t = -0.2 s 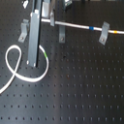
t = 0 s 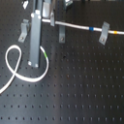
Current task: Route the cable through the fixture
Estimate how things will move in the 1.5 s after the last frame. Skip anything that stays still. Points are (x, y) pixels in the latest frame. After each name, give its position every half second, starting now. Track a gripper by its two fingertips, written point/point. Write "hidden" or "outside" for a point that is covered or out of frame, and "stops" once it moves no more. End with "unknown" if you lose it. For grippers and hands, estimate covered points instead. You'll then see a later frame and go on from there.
robot gripper: (47, 21)/(47, 20) (49, 22)/(49, 20) (51, 23)/(51, 21) (53, 24)/(53, 22)

